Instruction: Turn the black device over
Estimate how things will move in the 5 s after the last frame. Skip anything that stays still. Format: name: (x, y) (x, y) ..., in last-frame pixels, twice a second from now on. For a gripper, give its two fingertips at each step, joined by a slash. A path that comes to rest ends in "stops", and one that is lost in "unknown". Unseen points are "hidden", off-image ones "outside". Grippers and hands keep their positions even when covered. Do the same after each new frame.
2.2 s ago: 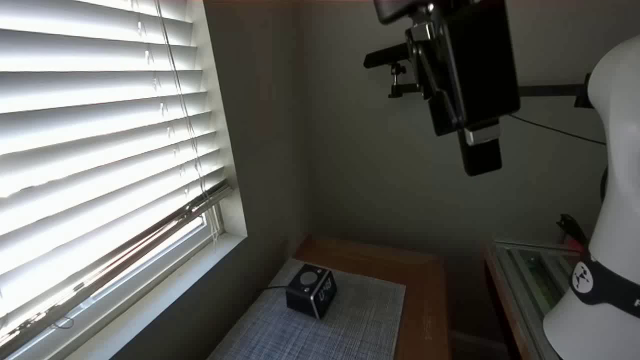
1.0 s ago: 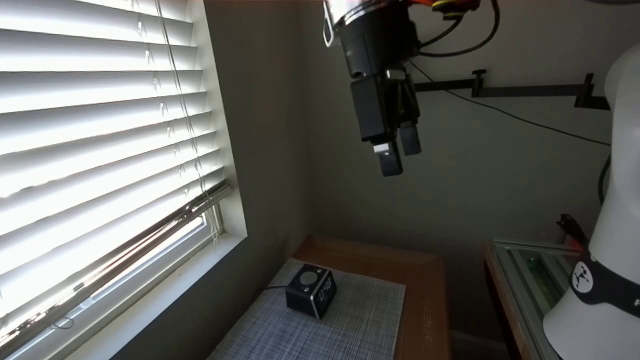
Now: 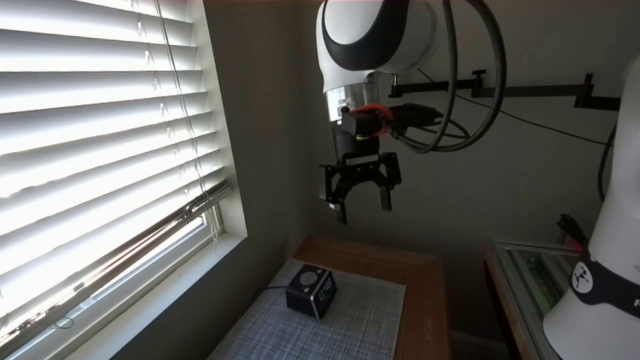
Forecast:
gripper: (386, 209)/(345, 221) (385, 212)/(343, 221) (375, 229)/(334, 233) (355, 239)/(318, 238) (341, 251)/(306, 248) (334, 265)/(301, 260) (332, 270)/(301, 263) (332, 272)/(302, 266) (332, 274)/(302, 268) (333, 276)/(304, 270) (331, 278)/(306, 273)

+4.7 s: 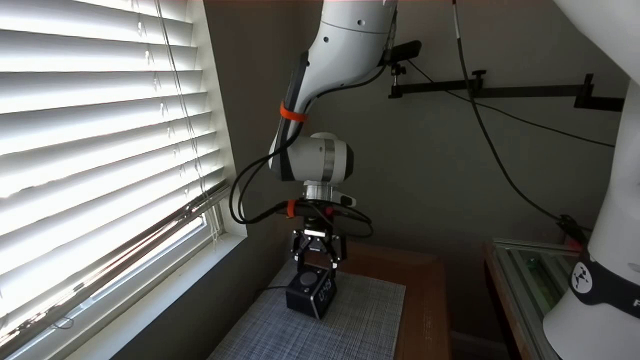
black cube alarm clock: (311, 291) (308, 290) (304, 289) (304, 288) (306, 290) (304, 294) (304, 296) (302, 299) (301, 300) stops
gripper: (333, 276)/(304, 270) (330, 278)/(306, 273) (324, 274)/(299, 269) (320, 270)/(292, 267) (321, 272)/(292, 270) (318, 276)/(289, 274) (316, 275)/(287, 273) (313, 282)/(283, 280) (311, 283)/(281, 281) (309, 285)/(278, 283) (308, 290)/(276, 288)

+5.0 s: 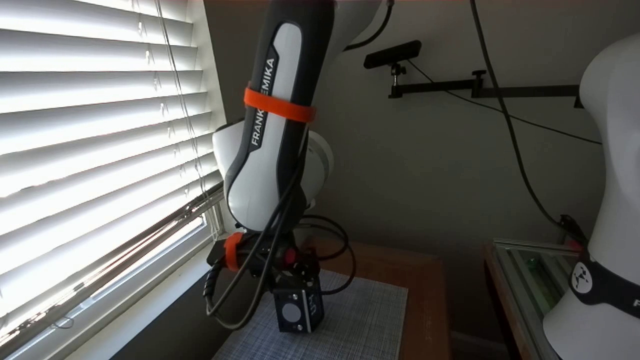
gripper: (308, 290)/(276, 288) (309, 289)/(277, 286) (310, 288)/(278, 284) (311, 285)/(280, 281) (312, 291)/(279, 288) (310, 303)/(276, 301) (313, 309)/(271, 306) (311, 294)/(271, 290) (313, 285)/(273, 282) (322, 283)/(281, 282) (326, 280)/(285, 280)

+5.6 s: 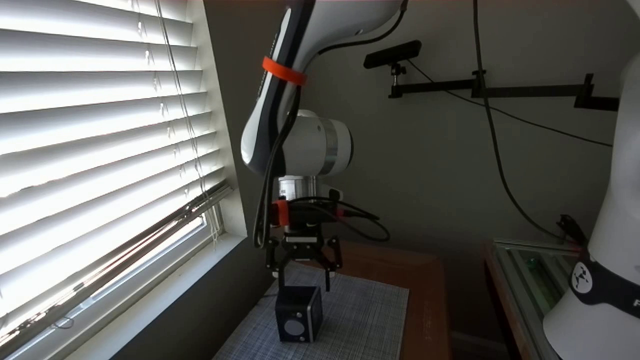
black cube alarm clock: (298, 313) (298, 313) (298, 313) (298, 313) (297, 313) (297, 312) (297, 307) (301, 295) (309, 285) stops
gripper: (328, 287)/(286, 287) (323, 289)/(281, 287) (319, 292)/(278, 289) (319, 294)/(277, 292) (320, 298)/(279, 297) (319, 299)/(281, 297) (317, 297)/(279, 295) (319, 283)/(284, 278) (329, 275)/(294, 271) (329, 277)/(294, 275) (327, 280)/(292, 278)

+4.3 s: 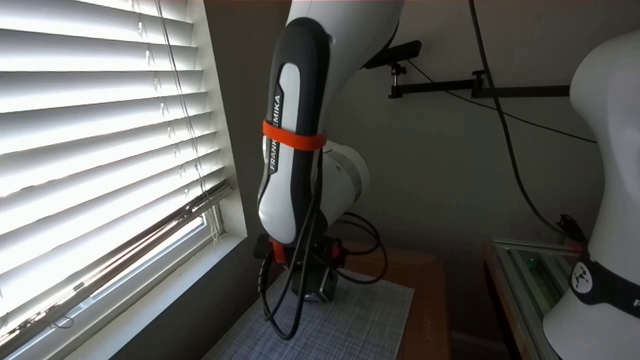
black cube alarm clock: (313, 280) (311, 281) (310, 281) (309, 282) (308, 283) (301, 284) (302, 288) (293, 321) stops
gripper: (330, 276)/(296, 274) (327, 279)/(293, 277) (327, 280)/(292, 278) (327, 283)/(289, 280) (327, 284)/(289, 281) (313, 286)/(274, 281) (313, 288)/(274, 282) (313, 299)/(272, 294) (314, 295)/(273, 290) (321, 274)/(277, 282) (332, 244)/(293, 263)

